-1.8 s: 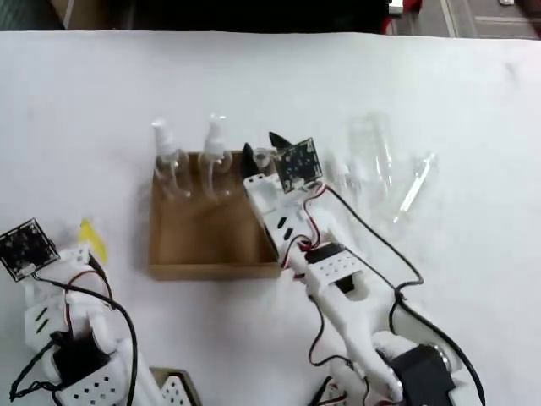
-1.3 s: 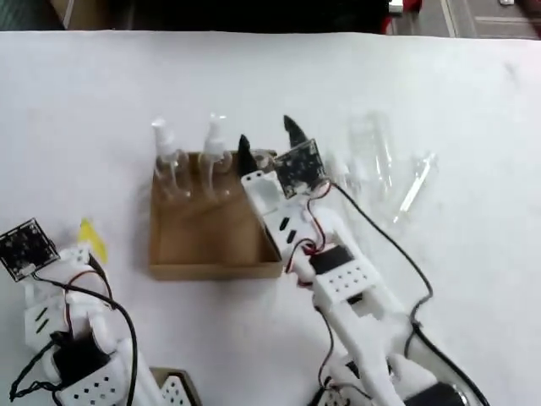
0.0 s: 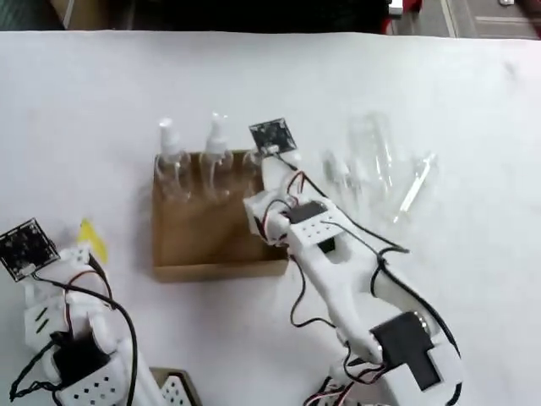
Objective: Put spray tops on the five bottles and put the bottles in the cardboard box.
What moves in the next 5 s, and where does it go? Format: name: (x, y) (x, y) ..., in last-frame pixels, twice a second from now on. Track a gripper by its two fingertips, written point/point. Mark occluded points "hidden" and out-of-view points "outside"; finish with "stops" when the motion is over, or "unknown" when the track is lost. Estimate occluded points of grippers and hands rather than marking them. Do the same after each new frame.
white spray top: (66, 232) hidden hidden hidden hidden (66, 232) (66, 232) (65, 235) (32, 211) hidden hidden
left gripper: (79, 223)/(85, 218) (62, 224)/(85, 220) (45, 224)/(85, 221) (27, 225)/(85, 222) (19, 234)/(66, 221) (12, 243)/(48, 219) (47, 247)/(62, 213) (57, 243)/(63, 222) (20, 211)/(27, 195) outside (19, 96)/(28, 92)
right gripper: (252, 195)/(269, 185) (270, 189)/(287, 183) (288, 184)/(304, 181) (306, 178)/(322, 178) (311, 177)/(327, 177) (315, 175)/(331, 175) (316, 174)/(332, 174) (316, 174)/(332, 174) (318, 170)/(332, 171) (320, 168)/(333, 170) (330, 164)/(341, 166)

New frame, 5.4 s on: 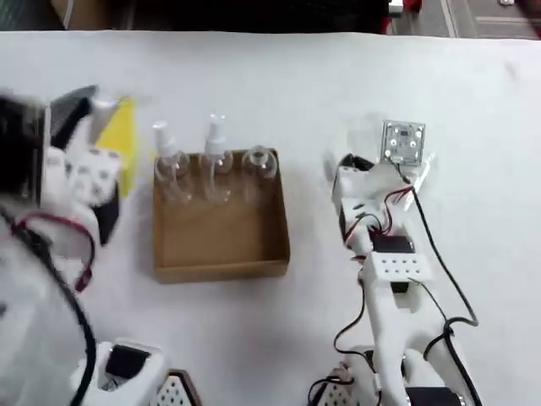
white spray top: (103, 112) (224, 76) (263, 66) (285, 62) (282, 71) (279, 94) (276, 117) (275, 127) hidden hidden hidden
left gripper: (96, 86)/(129, 96) (222, 53)/(249, 69) (264, 42)/(287, 57) (287, 38)/(307, 52) (283, 49)/(303, 61) (280, 73)/(299, 84) (278, 96)/(296, 107) (277, 108)/(294, 118) (266, 111)/(288, 122) (212, 134)/(230, 142) (147, 163)/(159, 166)
right gripper: (349, 154)/(354, 156) (352, 151)/(357, 152) (355, 150)/(361, 151) (358, 149)/(363, 150) (358, 149)/(363, 150) (358, 149)/(363, 150) (358, 149)/(363, 150) (358, 149)/(363, 150) (358, 146)/(364, 146) (338, 160)/(345, 160) (312, 180)/(320, 178)

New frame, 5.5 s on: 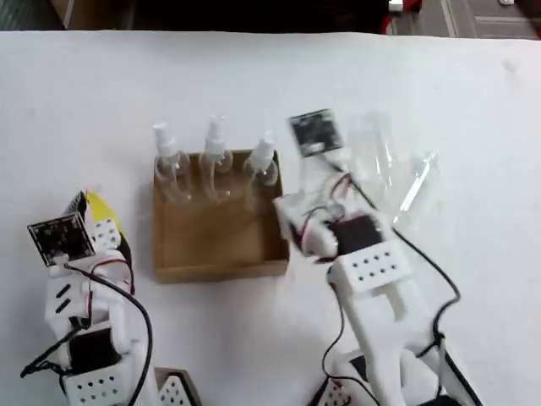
cardboard box: (221, 216) (221, 216) (221, 216) (226, 216) (231, 216) (236, 217) stops
clear bottle with spray top: (172, 166) (172, 166) (172, 166) (180, 168) (188, 169) (194, 171) stops
clear bottle with spray top: (216, 162) (216, 162) (216, 162) (223, 163) (230, 163) (236, 163) stops
clear plastic bottle: (260, 184) (259, 180) (257, 176) (264, 176) (270, 177) (276, 177) stops
white spray top: (262, 158) (260, 157) (259, 155) (265, 153) (272, 152) (277, 151) stops
left gripper: (82, 191)/(88, 190) (90, 192)/(96, 192) stops
right gripper: (286, 200)/(295, 195) (258, 203)/(266, 198) (256, 199)/(265, 194) (298, 184)/(306, 181) (340, 170)/(347, 169) (384, 161)/(391, 162) (436, 176)/(445, 178) (450, 168)/(465, 172) (432, 158)/(454, 166) (414, 157)/(441, 167) (412, 158)/(433, 166)

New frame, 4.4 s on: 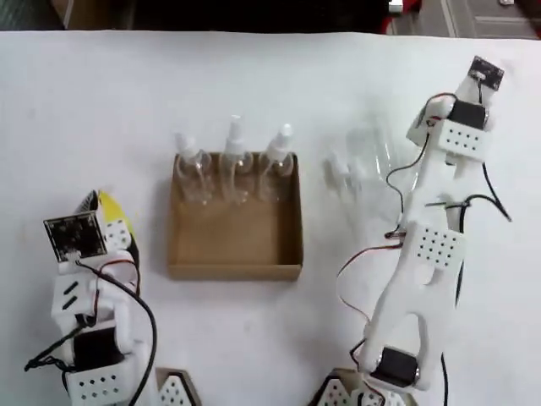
clear plastic bottle: (410, 189) (408, 189) (406, 190) (405, 190) (405, 190) (405, 190) (405, 190) (405, 189) (414, 176) (433, 148) (430, 149)
right gripper: (414, 156)/(442, 167) (413, 157)/(435, 166) (423, 145)/(440, 152) (478, 77)/(493, 81) (487, 38)/(505, 34) (410, 120)/(443, 127) (408, 151)/(440, 158) (407, 153)/(432, 160) (416, 142)/(437, 148) (443, 110)/(464, 117) (438, 97)/(461, 104)

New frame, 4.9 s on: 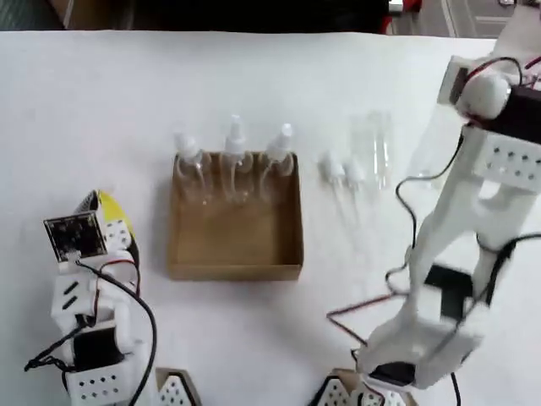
clear plastic bottle: (435, 144) (410, 169) (305, 184) (264, 202) (223, 220) (196, 229) (194, 229) stops
right gripper: (446, 96)/(471, 103) (404, 103)/(419, 105) (305, 144)/(319, 136) (255, 168)/(266, 160) (205, 191)/(213, 184) (174, 205)/(180, 198) (169, 204)/(182, 191) (215, 190)/(244, 169) (338, 149)/(384, 133) (372, 113)/(414, 112) (351, 148)/(380, 152)

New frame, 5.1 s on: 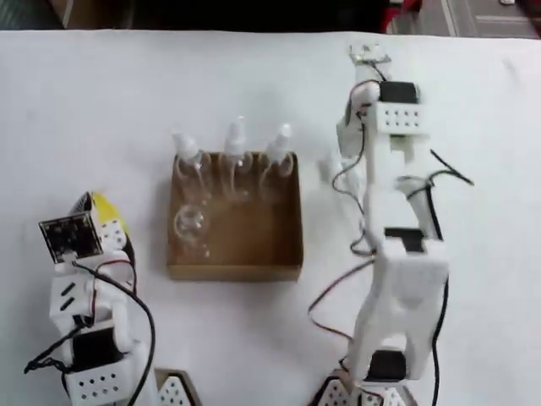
white spray top: (355, 188) hidden hidden hidden hidden (291, 118) (270, 117) (182, 120) (162, 134) (166, 149) (159, 161)
right gripper: (345, 159)/(372, 162) (352, 145)/(376, 149) (360, 132)/(379, 135) (368, 118)/(383, 121) (318, 110)/(337, 106) (274, 111)/(298, 100) (252, 114)/(279, 97) (161, 114)/(183, 97) (144, 130)/(162, 114) (149, 145)/(167, 129) (141, 157)/(159, 140)

